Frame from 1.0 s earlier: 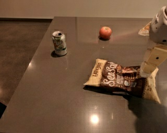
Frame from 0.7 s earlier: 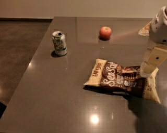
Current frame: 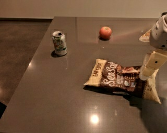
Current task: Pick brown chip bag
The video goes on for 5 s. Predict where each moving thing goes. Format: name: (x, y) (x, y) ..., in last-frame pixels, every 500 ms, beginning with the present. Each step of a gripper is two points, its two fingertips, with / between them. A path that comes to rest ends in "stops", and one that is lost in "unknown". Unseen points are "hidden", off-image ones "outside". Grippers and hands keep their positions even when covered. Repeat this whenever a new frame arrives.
brown chip bag: (124, 80) (124, 80) (124, 80) (124, 80) (124, 80) (125, 80) (125, 79) (123, 77) (128, 74) (132, 65) (133, 54)
robot gripper: (142, 78)/(141, 39) (143, 82)/(141, 47) (143, 84)/(142, 51) (143, 86)/(145, 54) (143, 87)/(147, 58) (143, 88)/(146, 61) (141, 88)/(144, 65) (141, 80)/(142, 70) (145, 71)/(146, 67) (150, 60)/(151, 56) (152, 48)/(153, 44)

